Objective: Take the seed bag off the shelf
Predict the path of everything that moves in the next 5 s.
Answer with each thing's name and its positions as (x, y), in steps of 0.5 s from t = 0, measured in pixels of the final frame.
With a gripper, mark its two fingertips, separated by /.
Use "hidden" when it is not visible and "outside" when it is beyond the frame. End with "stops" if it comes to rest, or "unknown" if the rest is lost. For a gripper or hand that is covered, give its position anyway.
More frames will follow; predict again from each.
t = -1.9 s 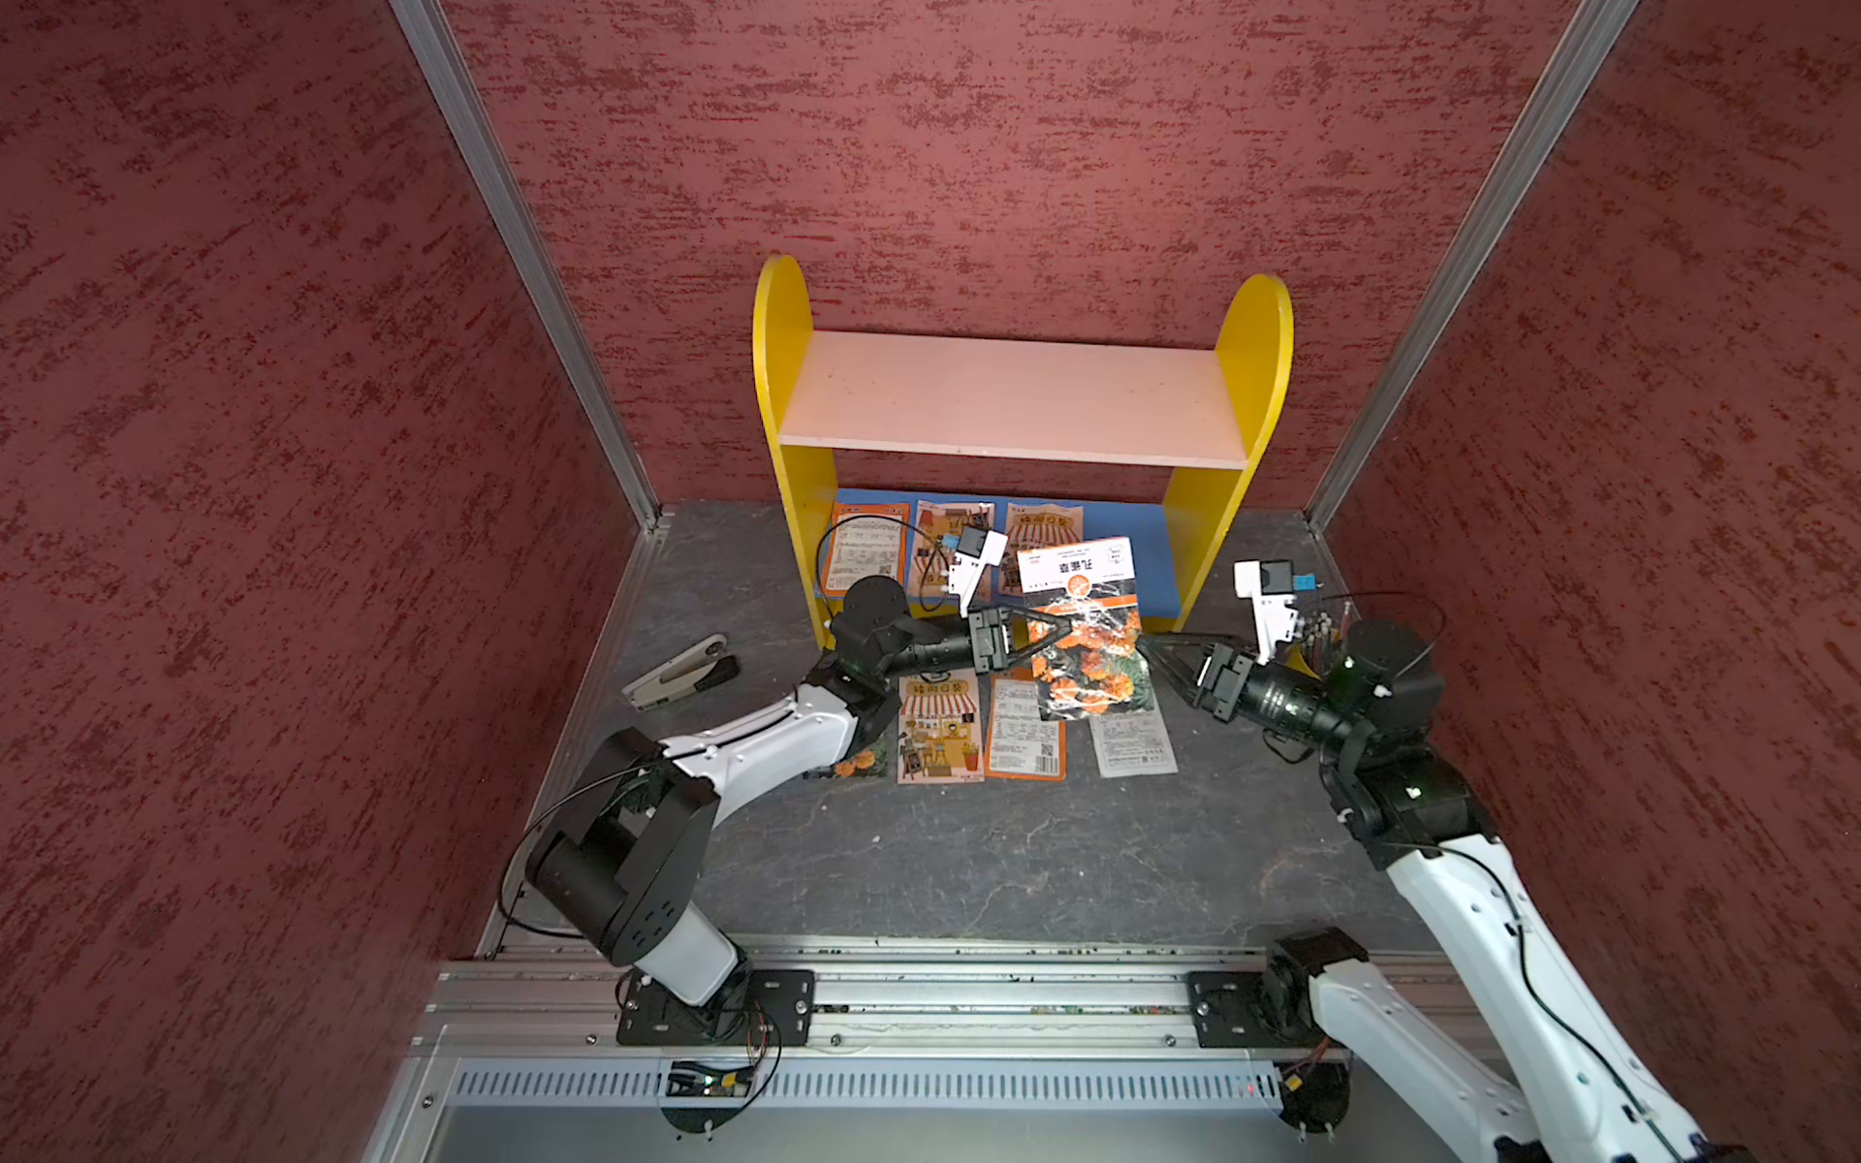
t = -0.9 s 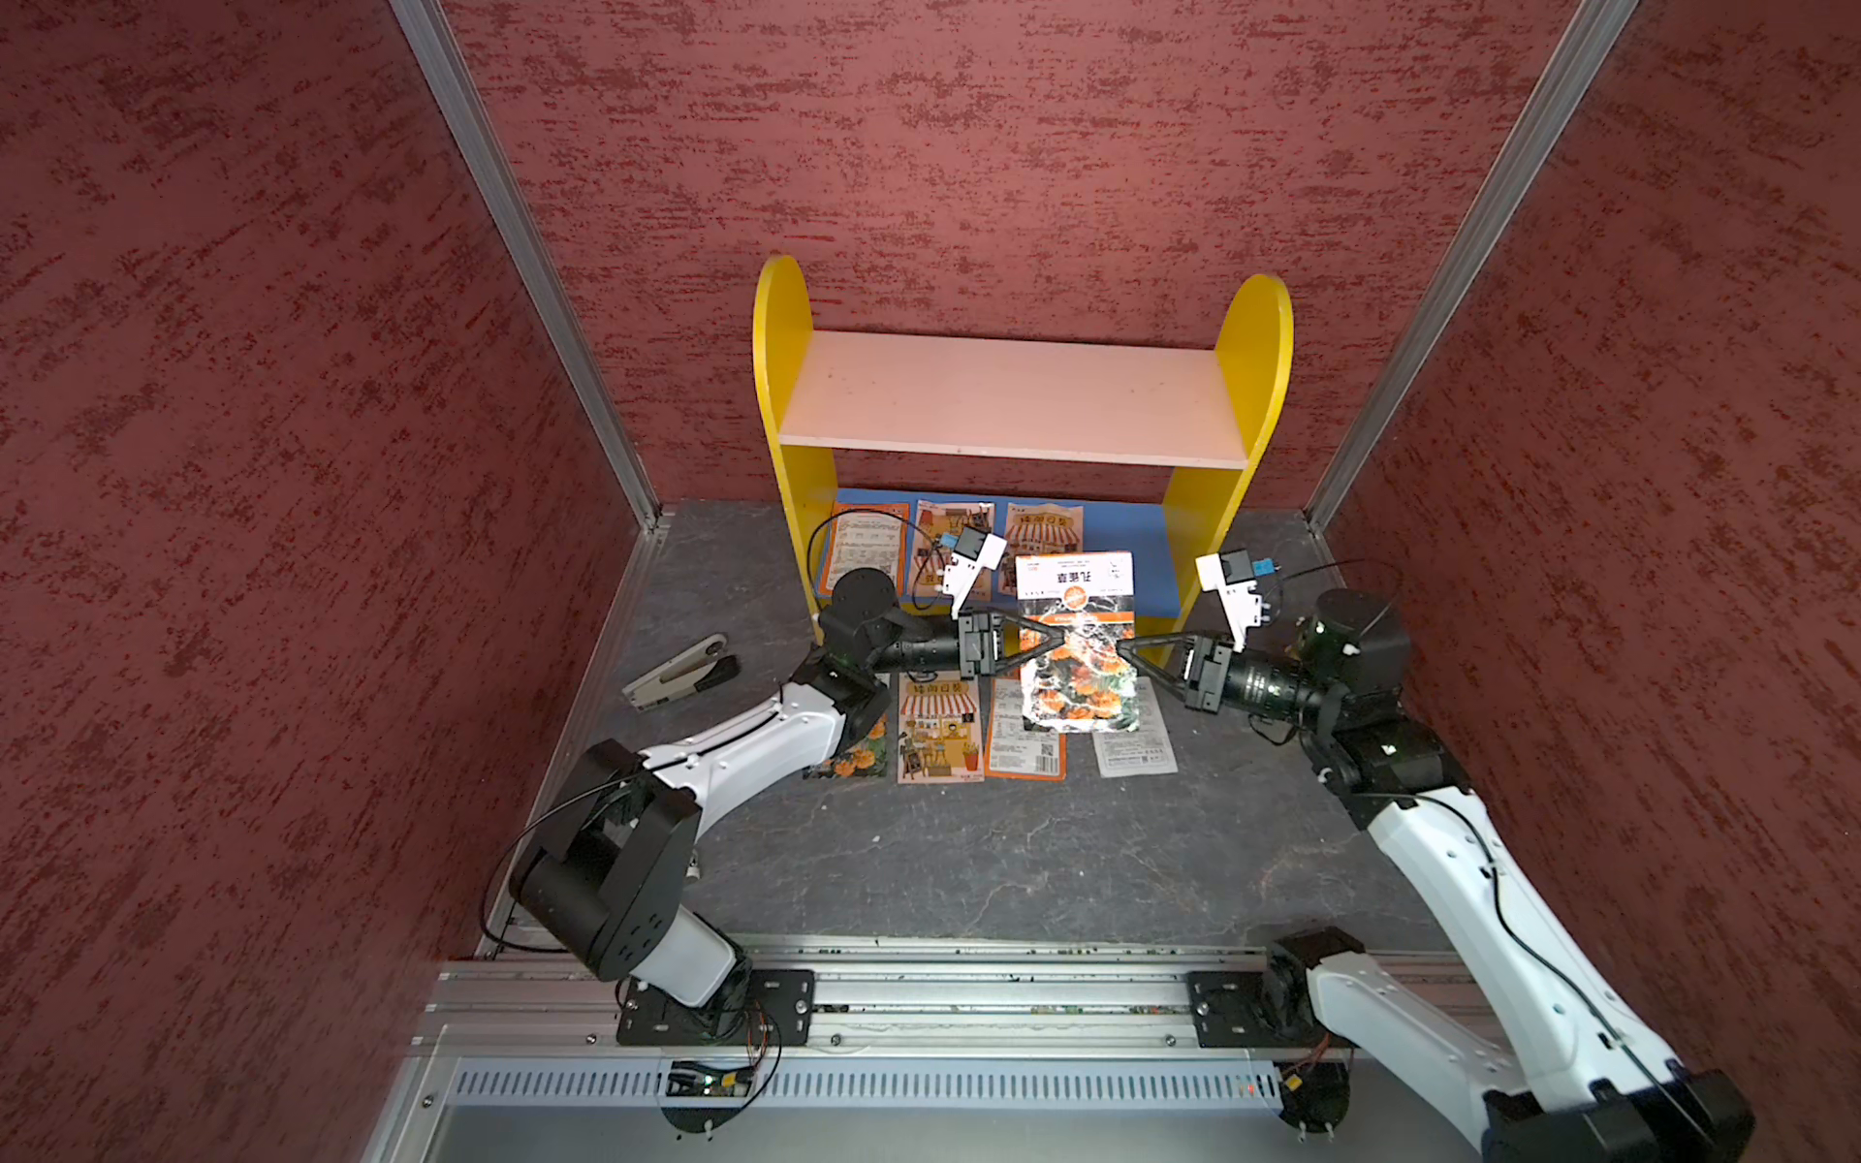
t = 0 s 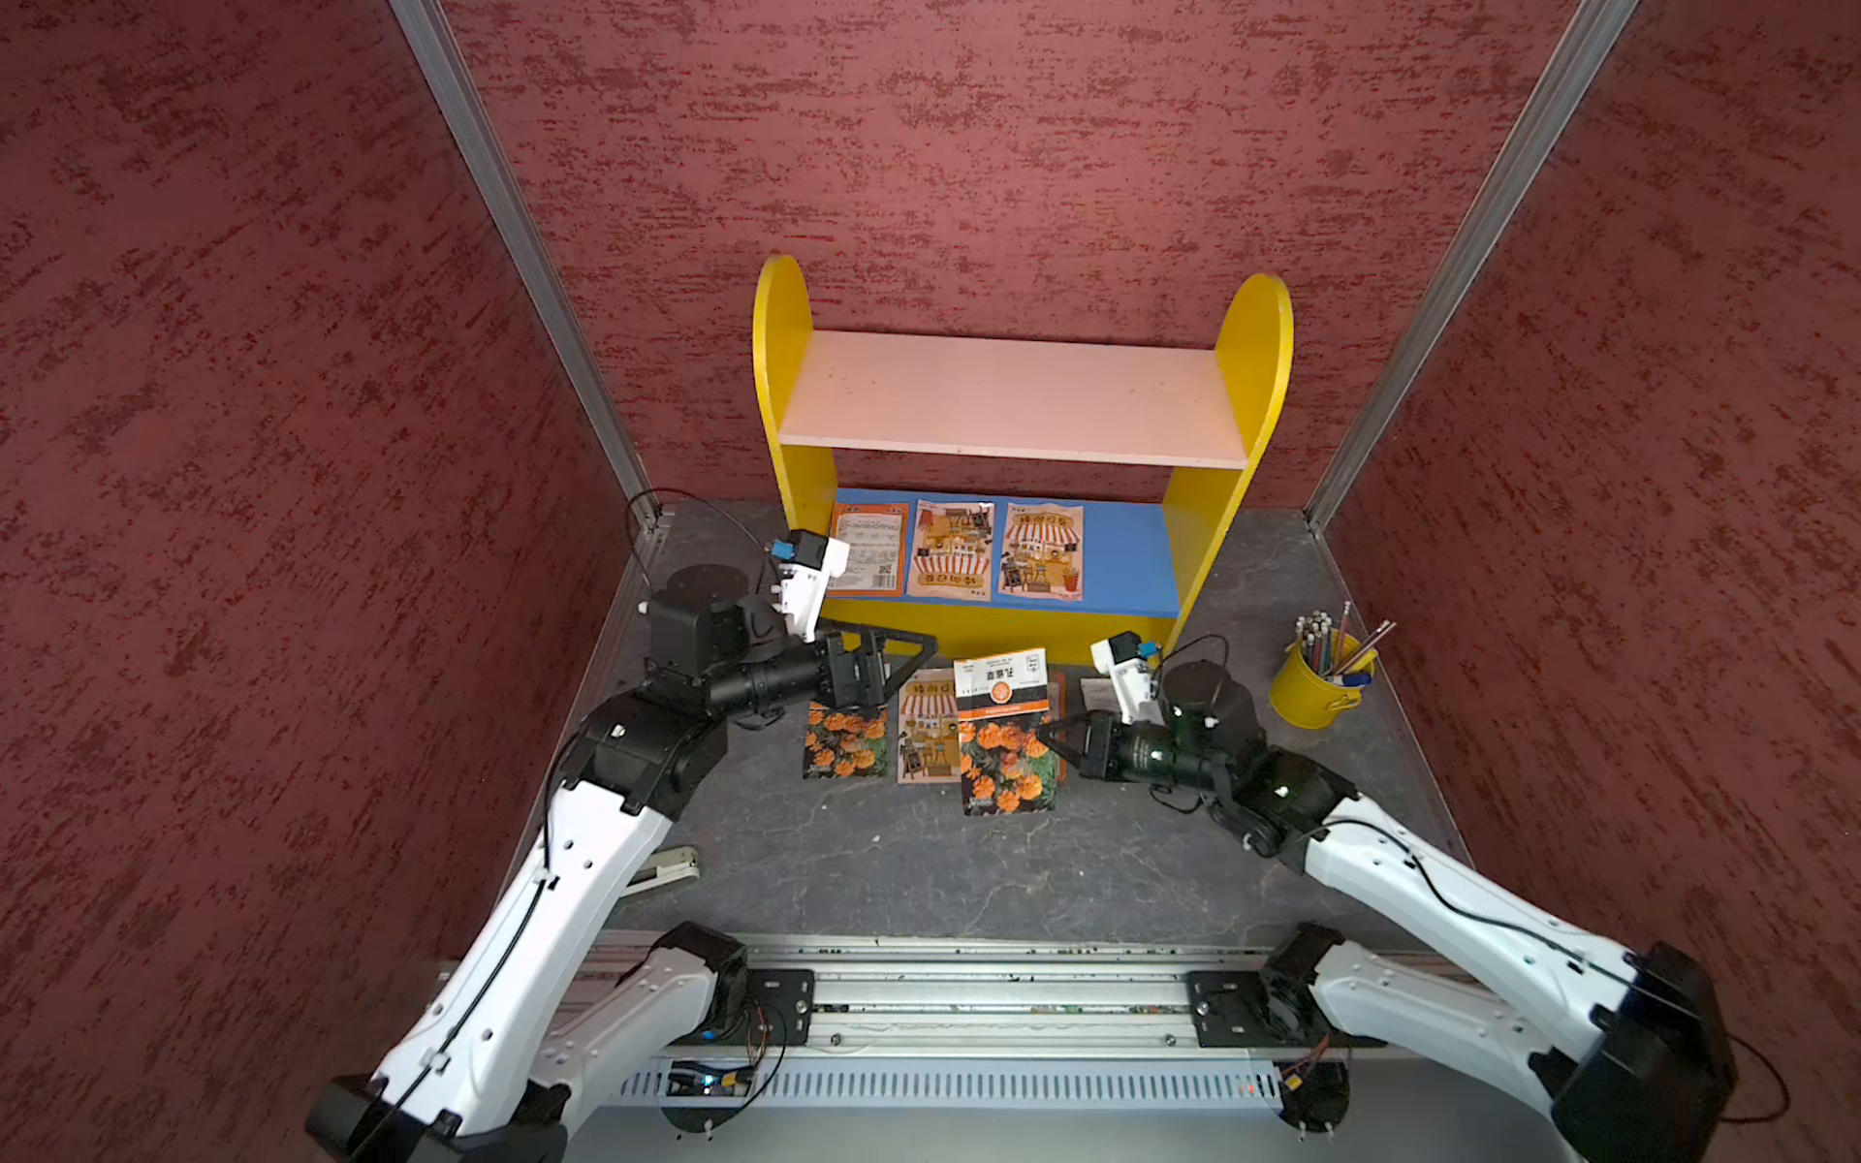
orange marigold seed bag: (1006, 730) (910, 808) (840, 843) stops
robot's left gripper: (884, 635)/(934, 644) (832, 687)/(894, 696) (829, 709)/(889, 718) (830, 715)/(889, 726) (832, 719)/(889, 730) (834, 720)/(890, 730) (846, 704)/(902, 712) (873, 687)/(925, 692) (896, 702)/(949, 706) stops
robot's right gripper: (1038, 735)/(1038, 735) (936, 807)/(937, 807) (870, 838)/(870, 838) (867, 846)/(867, 846) (863, 845)/(870, 846) (893, 844)/(911, 847) (917, 805)/(971, 795) (992, 682)/(1065, 659) (1000, 582)/(1060, 569) (998, 569)/(1053, 558) (1016, 586)/(1069, 573)

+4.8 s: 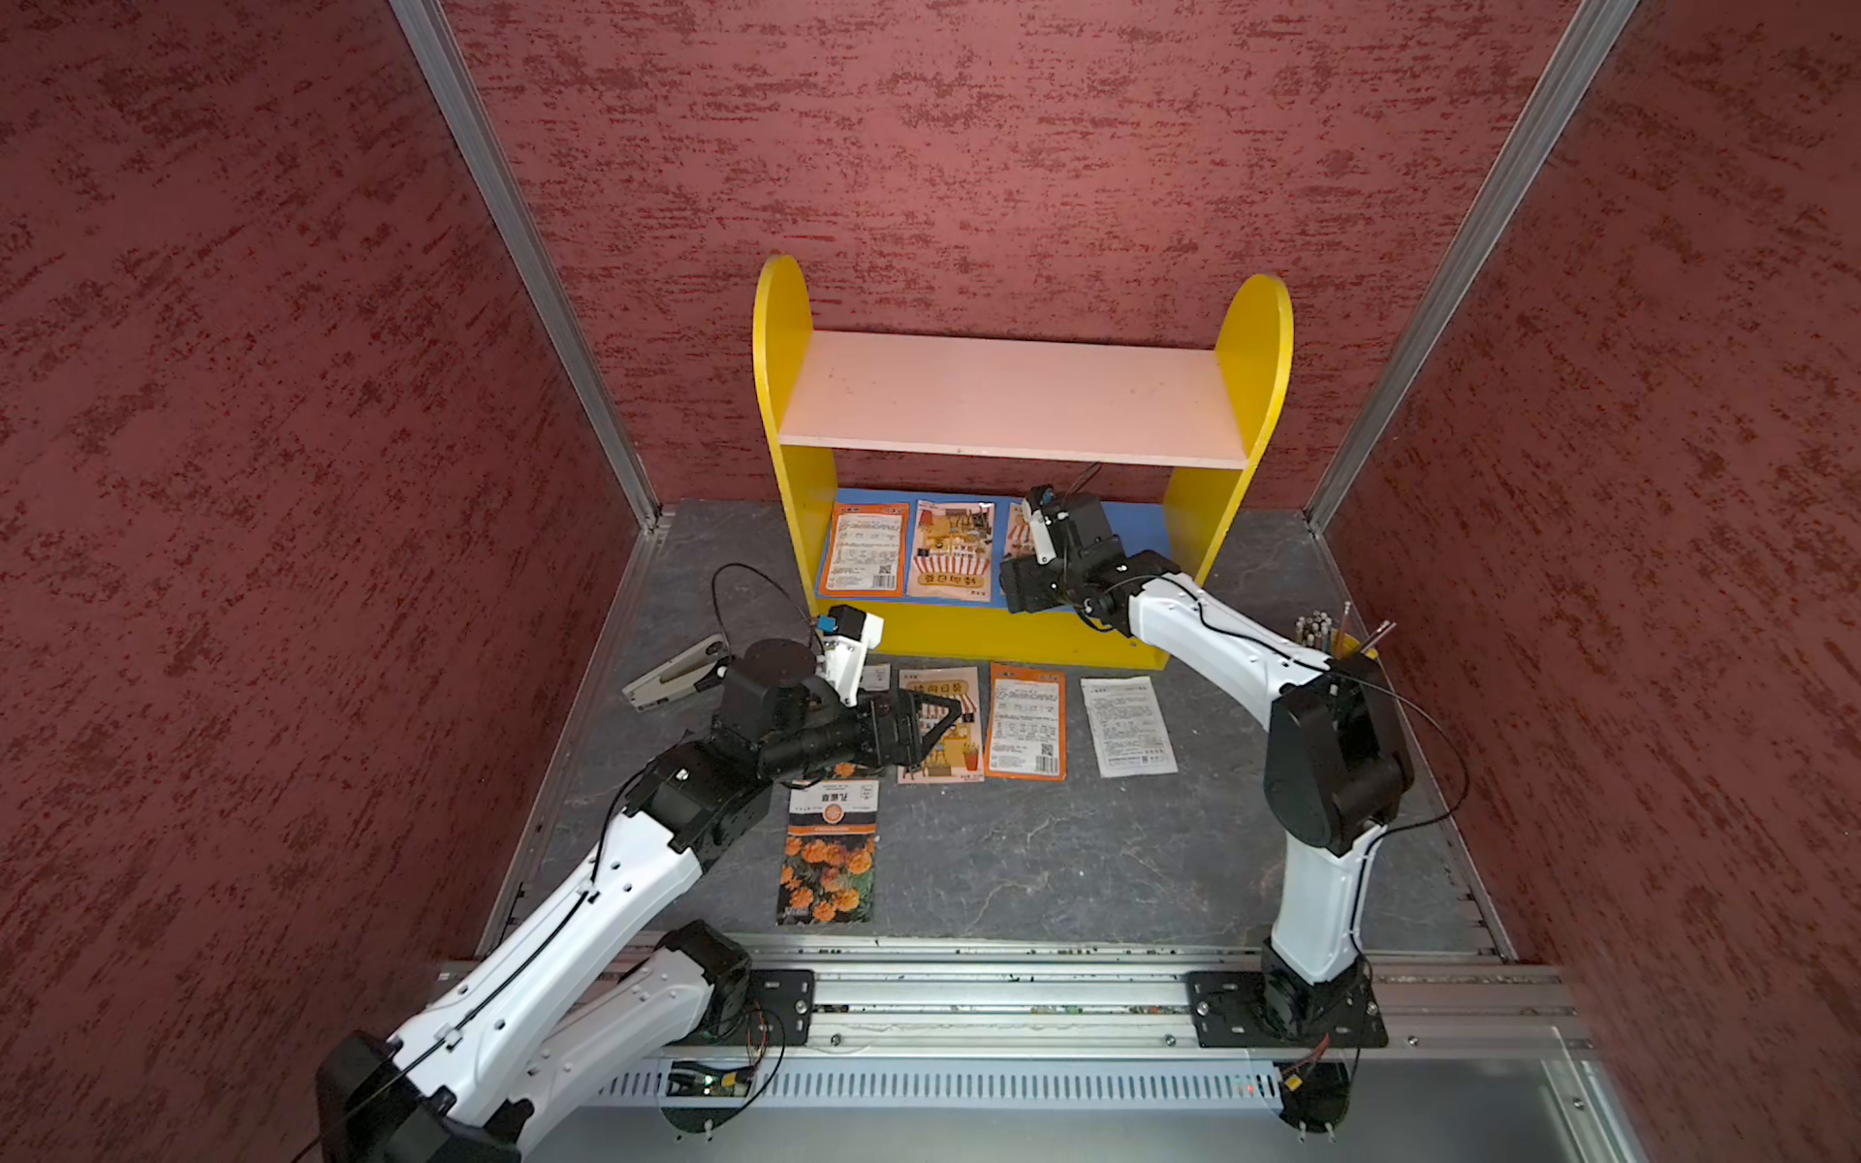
pink striped-awning seed bag: (1044, 550) (1053, 558) (1062, 567) (1067, 573) (1067, 573) (1060, 575) (1042, 582) (1023, 621) (1003, 683) stops
robot's left gripper: (904, 705)/(959, 709) (909, 708)/(962, 713) (910, 707)/(964, 712) (912, 708)/(967, 712) (913, 709)/(967, 715) (912, 710)/(966, 716) (913, 711)/(967, 716) (915, 711)/(968, 716) (914, 714)/(967, 718) (936, 720)/(992, 722) (961, 717)/(1015, 715)
robot's right gripper: (1007, 578)/(1061, 566) (1026, 597)/(1079, 584) (1034, 580)/(1093, 569) (1083, 578)/(1144, 585) (1101, 621)/(1139, 644) (1081, 622)/(1101, 638) (1084, 614)/(1097, 625) (1089, 607)/(1089, 607) (1088, 616)/(1093, 619) (1079, 690)/(1101, 701) (1064, 705)/(1085, 717)

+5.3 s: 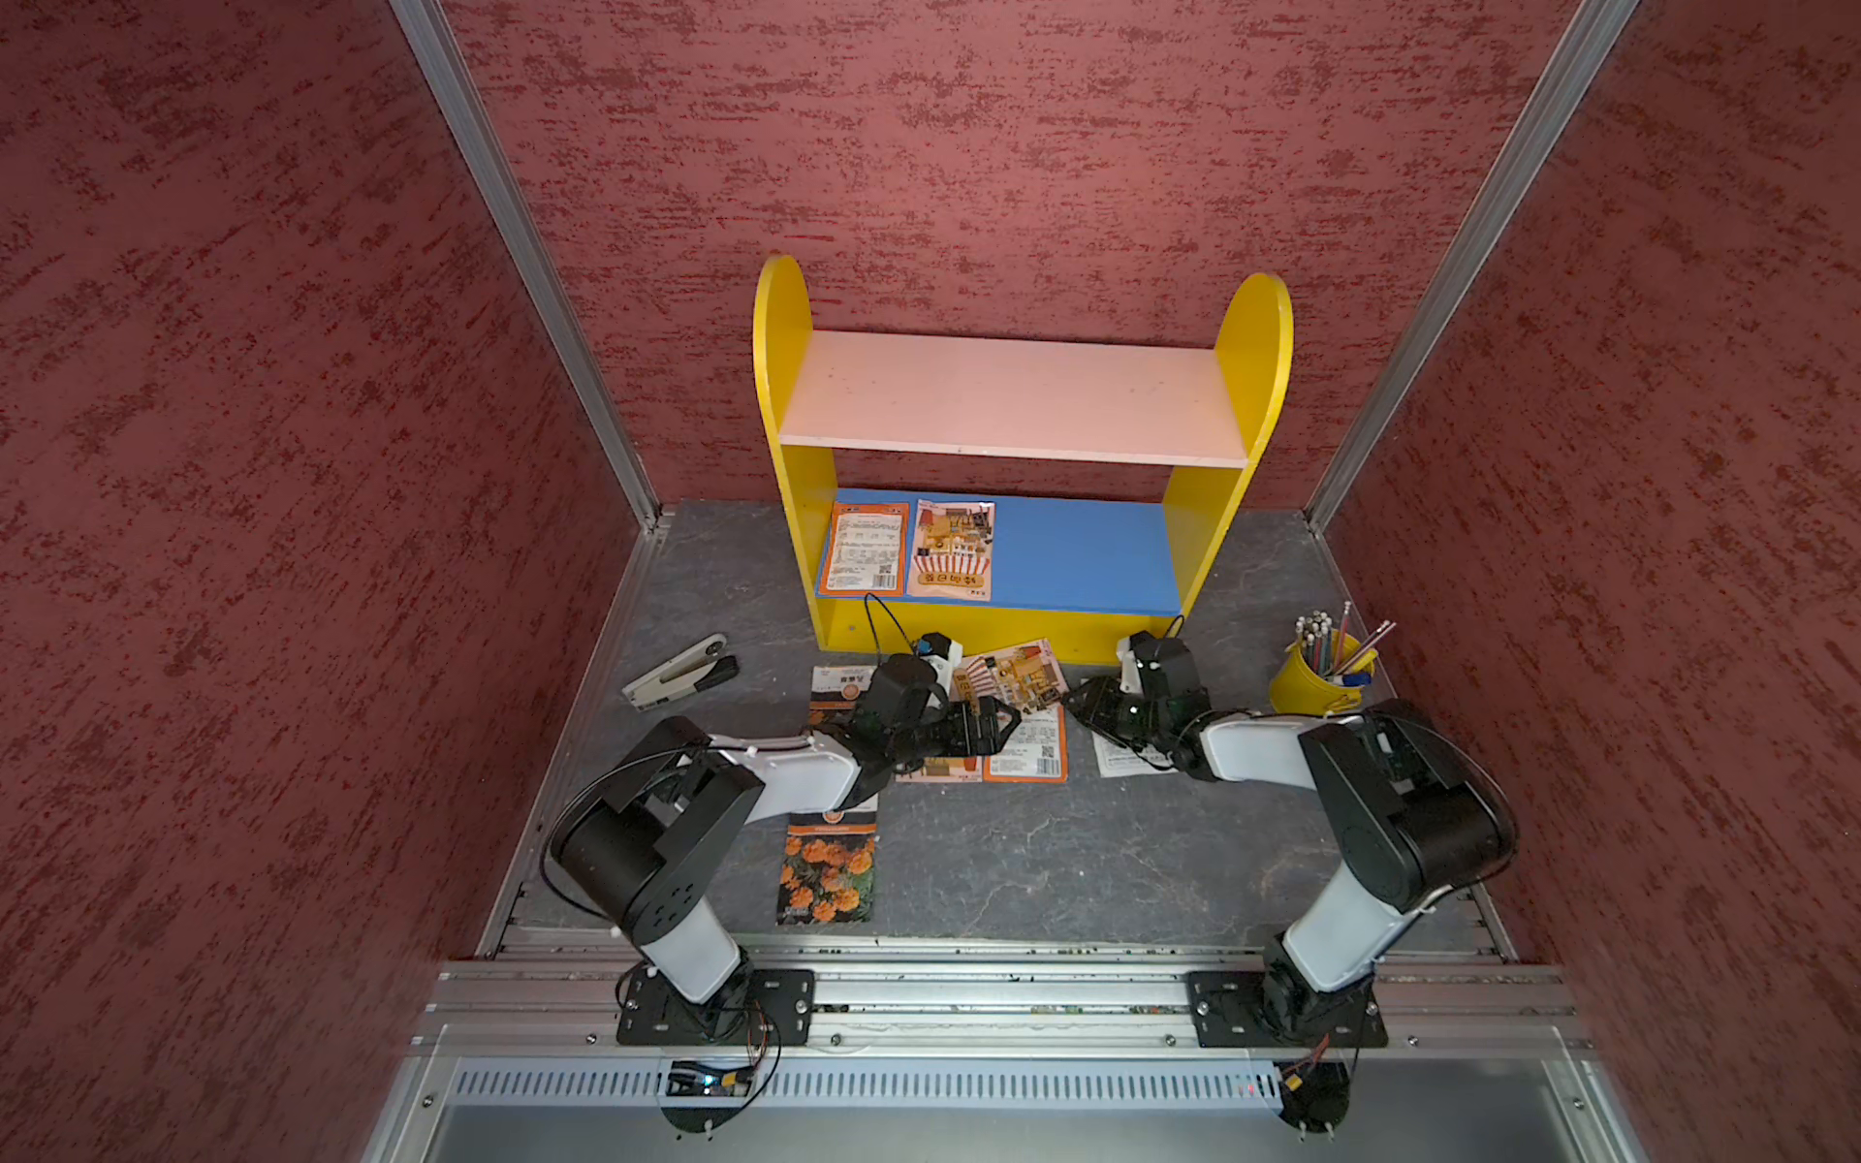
pink striped-awning seed bag: (1003, 683) (1003, 683) (997, 683) (994, 682) (989, 680) (991, 680) (992, 679) (996, 675) (1016, 688) (1029, 715) (1024, 752)
robot's left gripper: (966, 720)/(1019, 718) (970, 721)/(1022, 718) (972, 722)/(1024, 719) (972, 718)/(1023, 715) (957, 708)/(1011, 705) (957, 712)/(1011, 708) (957, 711)/(1011, 707) (957, 699)/(1009, 694) (925, 643)/(982, 654) (920, 634)/(963, 659) (1005, 712)/(1026, 739)
robot's right gripper: (1062, 699)/(1080, 710) (1057, 685)/(1071, 695) (1061, 686)/(1061, 687) (1060, 685)/(1070, 692) (1047, 693)/(1059, 701) (1044, 698)/(1060, 708) (1046, 697)/(1047, 698) (1053, 687)/(1053, 687) (1072, 694)/(1073, 694) (1110, 713)/(1110, 713) (1103, 736)/(1104, 736)

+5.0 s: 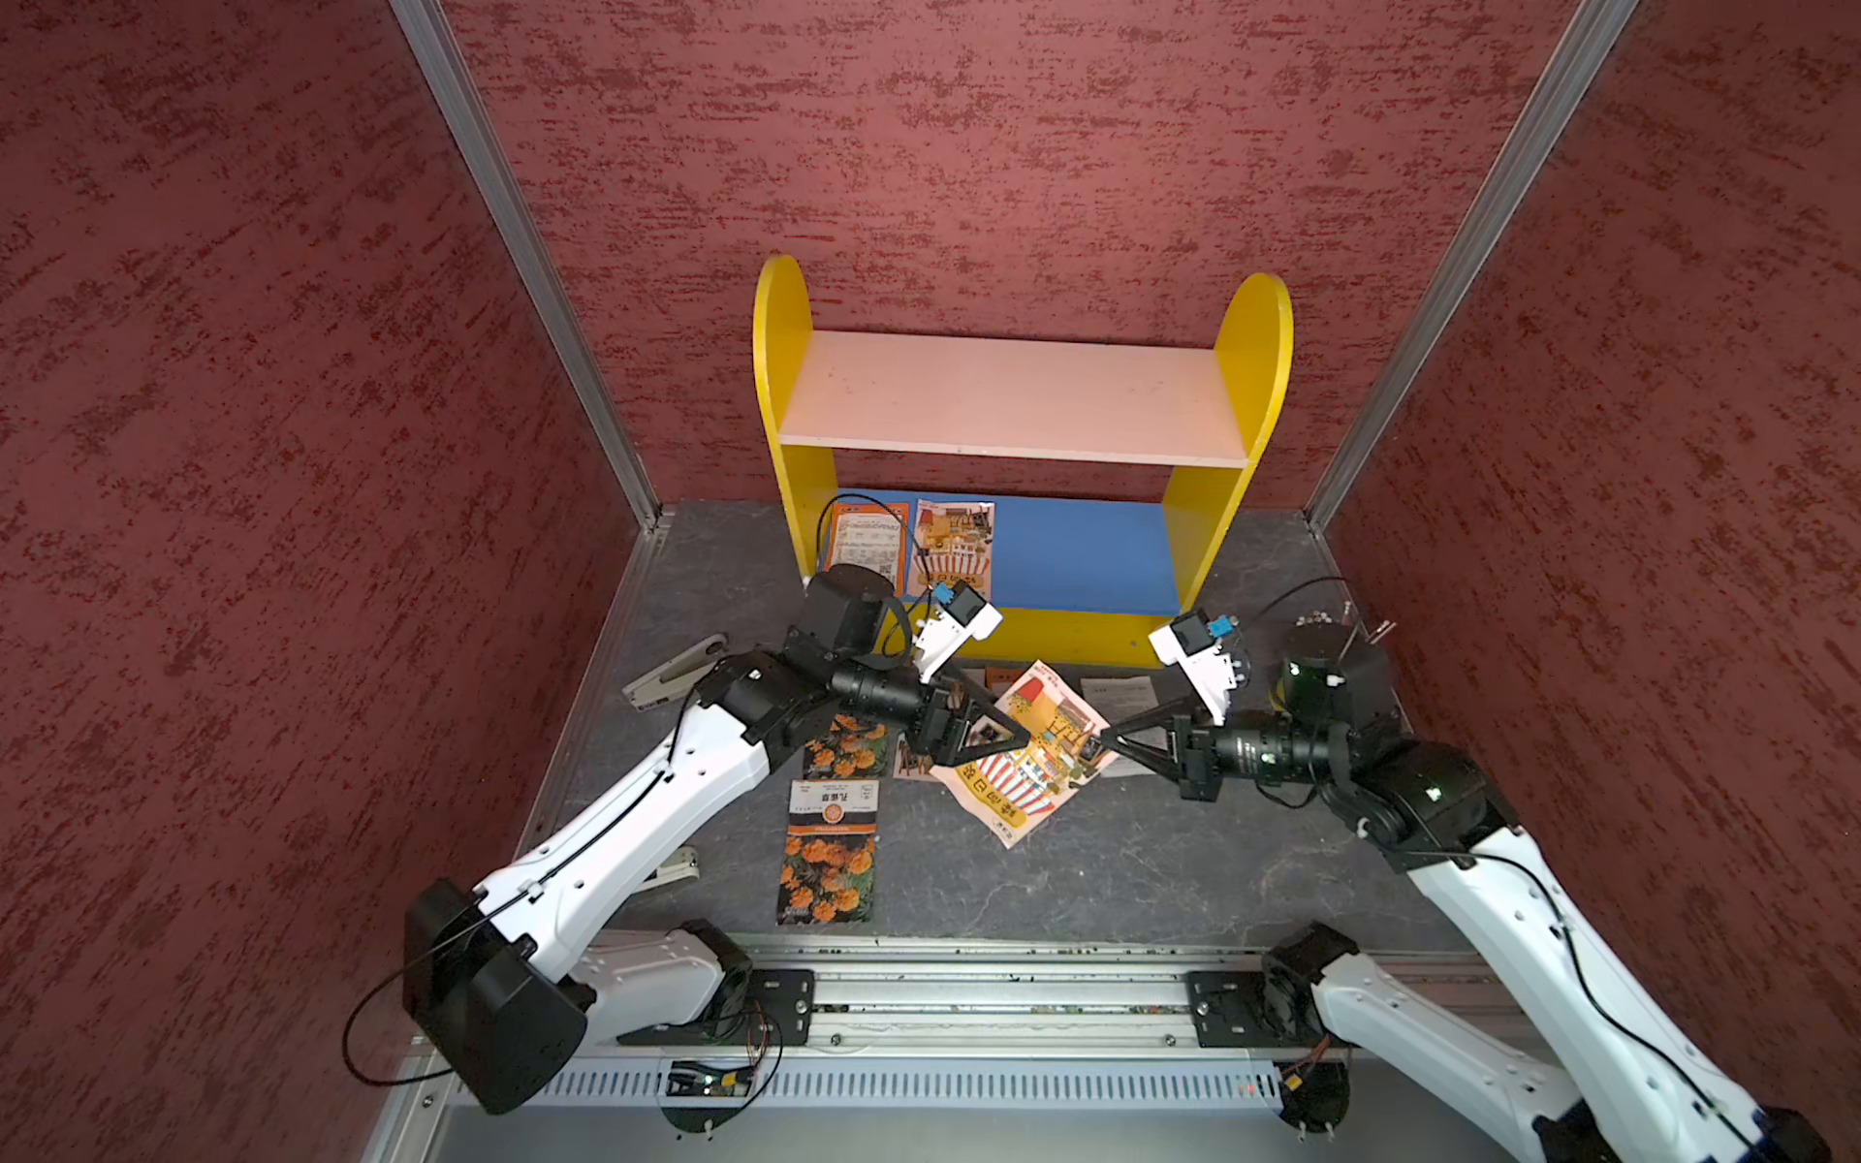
pink striped-awning seed bag: (1024, 753) (1032, 741) (1021, 683) (1034, 663) (1033, 657) (1035, 659) (1026, 689) (980, 815) (950, 848) (932, 858) (928, 855)
robot's left gripper: (1003, 709)/(1025, 739) (1027, 731)/(1028, 731) (1004, 673)/(1004, 673) (1016, 651)/(1016, 651) (1016, 648)/(1016, 649) (1018, 646)/(1019, 648) (953, 609)/(983, 613) (897, 634)/(950, 637) (880, 644)/(936, 648) (873, 654)/(929, 660) (872, 660)/(928, 666)
robot's right gripper: (1103, 738)/(1104, 737) (1100, 732)/(1115, 714) (1093, 709)/(1111, 696) (1086, 680)/(1090, 670) (1079, 676)/(1079, 665) (1074, 655)/(1074, 654) (1066, 676)/(1067, 676) (1005, 805)/(1006, 805) (971, 843)/(972, 843) stops

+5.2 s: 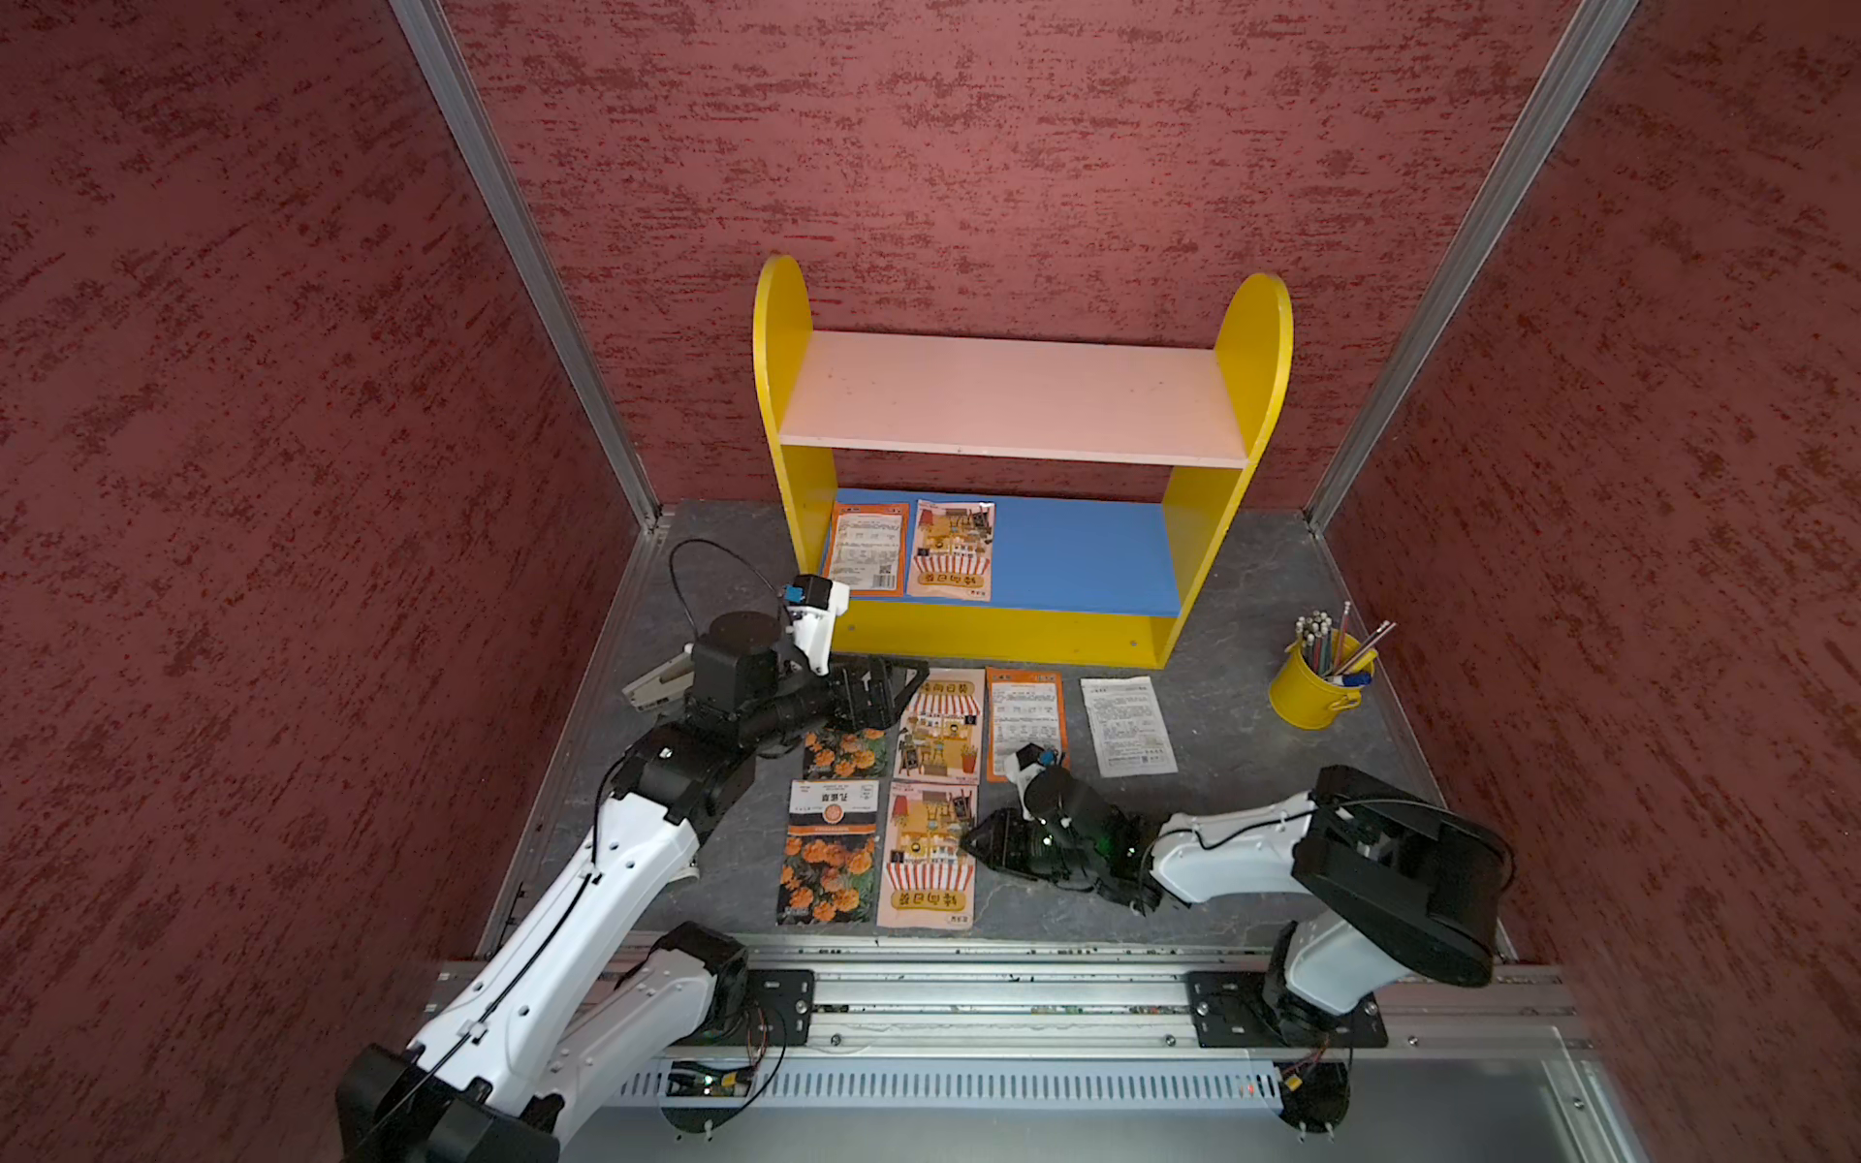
robot's right gripper: (962, 843)/(976, 848) (1007, 832)/(1041, 832) (1008, 809)/(1058, 796) (987, 725)/(1046, 705) (948, 633)/(1009, 608) (928, 591)/(988, 564) (919, 556)/(979, 530) (942, 568)/(1000, 543) (960, 590)/(1019, 567) (997, 557)/(1064, 554) (1005, 604)/(1037, 632)

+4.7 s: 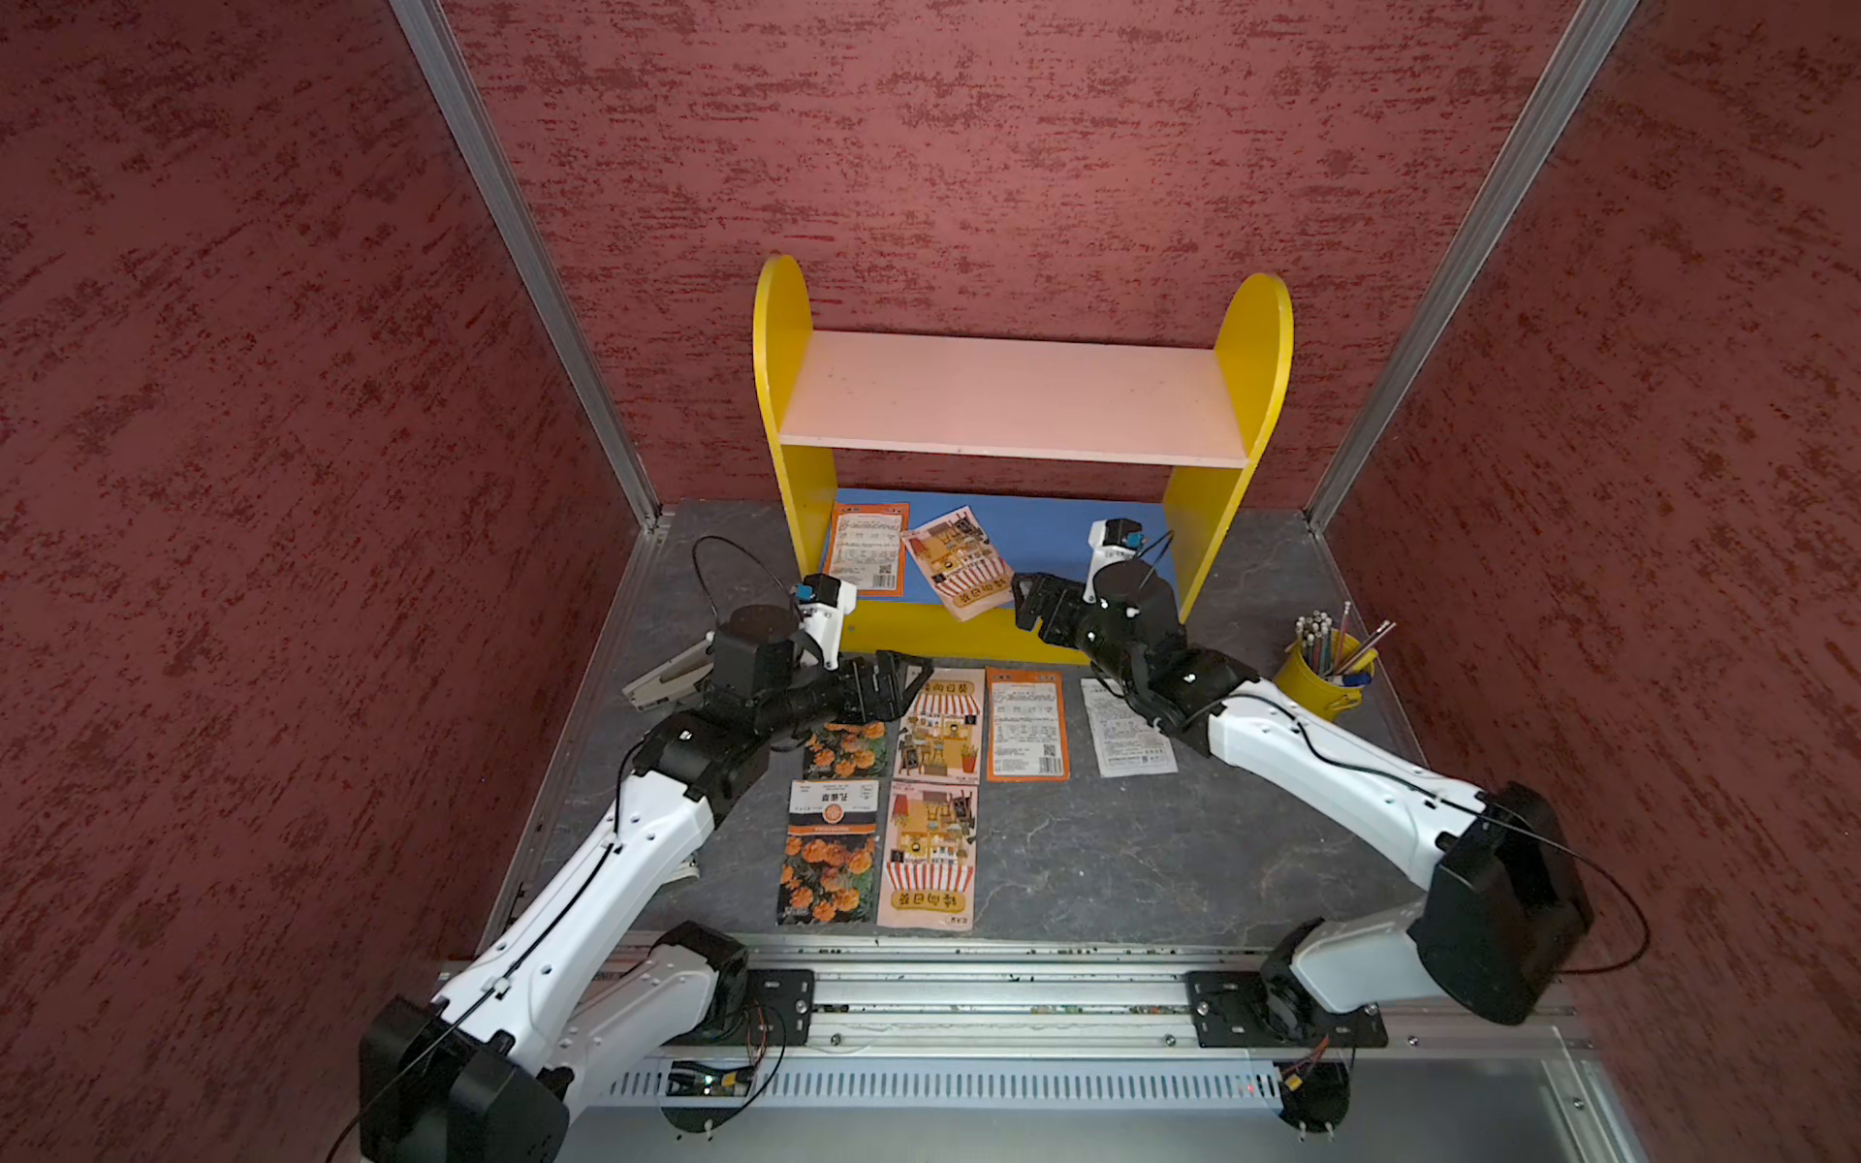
pink striped-awning seed bag: (963, 564) (963, 564) (963, 562) (963, 561) (960, 557) (968, 568) (965, 582) (963, 596) (960, 591) (967, 616) (976, 649)
robot's left gripper: (874, 667)/(930, 667) (872, 666)/(929, 667) (869, 665)/(925, 665) (867, 670)/(924, 670) (871, 675)/(926, 674) (897, 668)/(940, 658) (925, 631)/(960, 617) (944, 614)/(965, 602) (957, 598)/(957, 597) (951, 604)/(952, 603) (963, 656)/(963, 656)
robot's right gripper: (1017, 578)/(1075, 593) (987, 607)/(1009, 635) (966, 588)/(979, 612) (963, 592)/(972, 608) (964, 602)/(965, 604) (983, 616)/(983, 616) (991, 636)/(991, 636) (972, 656)/(972, 656) (966, 655)/(972, 663) (988, 663)/(1018, 665) (1013, 691)/(1043, 673)

